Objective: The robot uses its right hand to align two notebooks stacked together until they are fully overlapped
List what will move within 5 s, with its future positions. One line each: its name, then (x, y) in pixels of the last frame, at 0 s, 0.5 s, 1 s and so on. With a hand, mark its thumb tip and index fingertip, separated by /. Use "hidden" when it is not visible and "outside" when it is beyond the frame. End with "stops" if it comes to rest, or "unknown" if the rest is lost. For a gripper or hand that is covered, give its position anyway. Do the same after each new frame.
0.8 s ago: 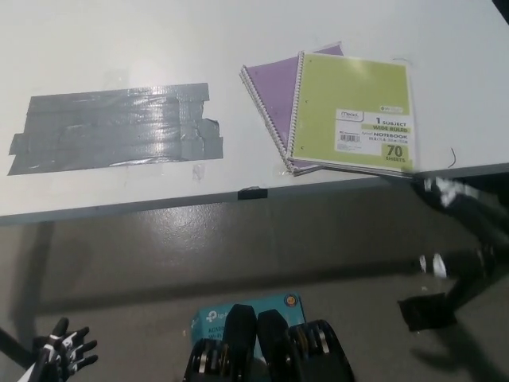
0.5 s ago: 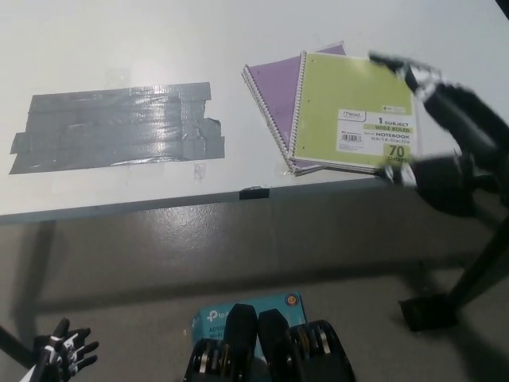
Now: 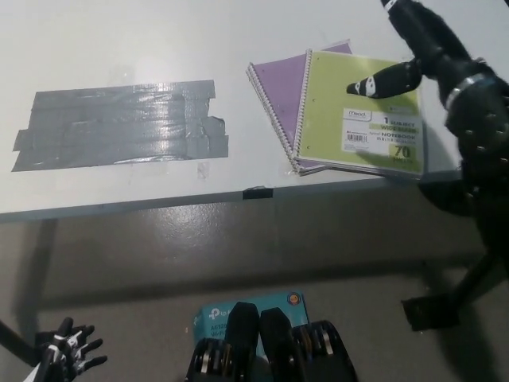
green spiral notebook: (356, 111) (356, 111) (356, 111) (357, 109) (358, 108) (362, 109) (363, 108) (355, 108) (350, 109) (345, 109) (340, 108)
left robot hand: (69, 318)/(94, 328) (84, 329)/(103, 338) (101, 338)/(115, 347) (107, 342)/(119, 350) (124, 350)/(133, 357) (129, 354)/(136, 361) (130, 356)/(137, 363) (130, 356)/(137, 363) (131, 356)/(139, 363) stops
right robot hand: (347, 89)/(367, 0) (332, 115)/(349, 30) (324, 141)/(346, 64) (314, 151)/(352, 98) (315, 149)/(348, 105) (320, 149)/(346, 112) (326, 152)/(338, 121) (334, 158)/(331, 131) (342, 162)/(332, 135) (338, 162)/(327, 135) (335, 162)/(323, 135)

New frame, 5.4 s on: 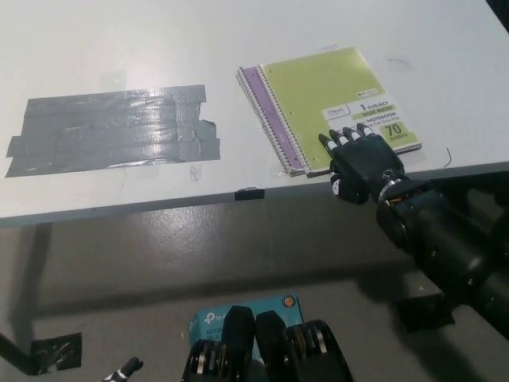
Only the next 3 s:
green spiral notebook: (335, 107) (329, 107) (323, 107) stops
left robot hand: (136, 358)/(143, 364) (139, 359)/(145, 364) (142, 359)/(148, 364) (143, 359)/(150, 364) (144, 364)/(150, 369) (143, 370)/(150, 375) outside
right robot hand: (333, 162)/(320, 135) (328, 162)/(314, 135) (322, 162)/(308, 135) (319, 162)/(305, 135) (319, 160)/(305, 134) (307, 146)/(297, 101) (287, 128)/(283, 53)

